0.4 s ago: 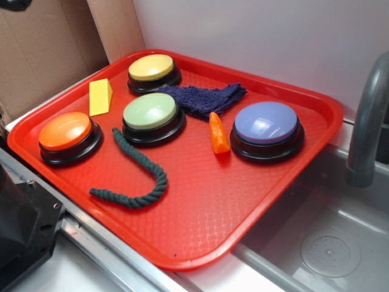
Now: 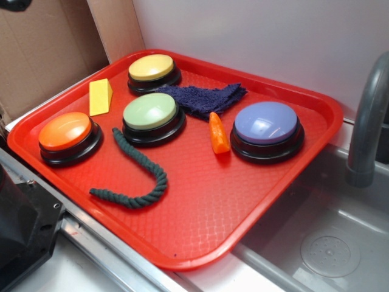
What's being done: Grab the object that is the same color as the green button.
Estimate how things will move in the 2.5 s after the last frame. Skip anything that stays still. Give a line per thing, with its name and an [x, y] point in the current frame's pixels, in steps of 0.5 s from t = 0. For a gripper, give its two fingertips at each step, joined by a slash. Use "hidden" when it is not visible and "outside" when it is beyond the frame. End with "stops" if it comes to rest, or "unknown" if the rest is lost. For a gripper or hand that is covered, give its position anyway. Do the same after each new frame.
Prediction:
robot's right gripper: outside/[23, 15] [46, 83]/[86, 89] [110, 172]/[155, 180] [142, 196]/[185, 206] [149, 200]/[179, 209] [160, 202]/[176, 207]

